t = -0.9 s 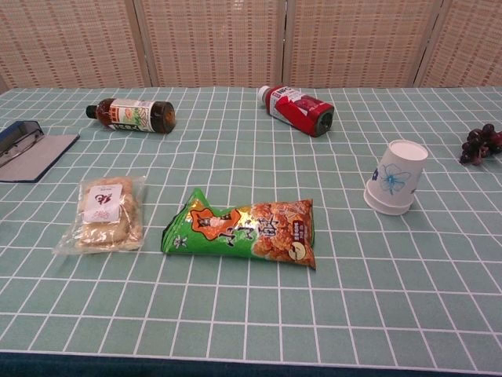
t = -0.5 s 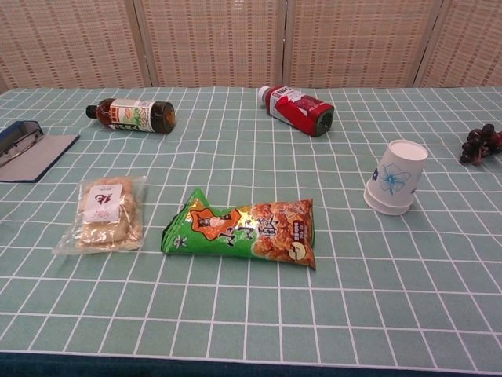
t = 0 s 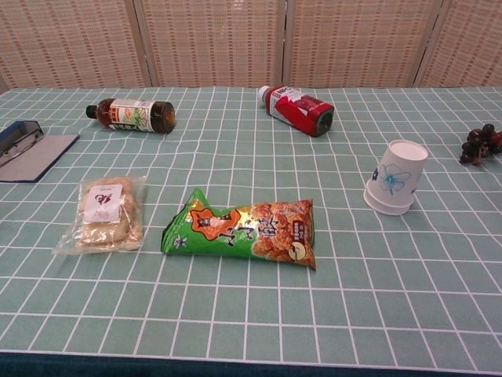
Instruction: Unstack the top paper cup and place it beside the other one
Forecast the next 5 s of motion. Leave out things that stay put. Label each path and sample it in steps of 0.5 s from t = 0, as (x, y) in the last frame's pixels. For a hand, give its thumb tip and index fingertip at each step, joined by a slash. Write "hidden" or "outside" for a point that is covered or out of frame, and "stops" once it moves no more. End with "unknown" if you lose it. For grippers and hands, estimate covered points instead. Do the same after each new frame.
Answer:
white floral paper cup: (397, 175) (397, 175) (397, 175) (397, 175) (397, 175) (400, 165) (430, 115) (482, 112) (484, 155) (466, 173) (457, 179)
five-fingered robot hand: outside (461, 158)/(419, 91) (435, 166)/(395, 106) (417, 169)/(383, 127) (410, 168)/(384, 144) (413, 158)/(388, 135) (449, 108)/(417, 85) (500, 102)/(479, 75) (499, 147)/(479, 123) (481, 165)/(458, 142) (474, 170)/(442, 120)

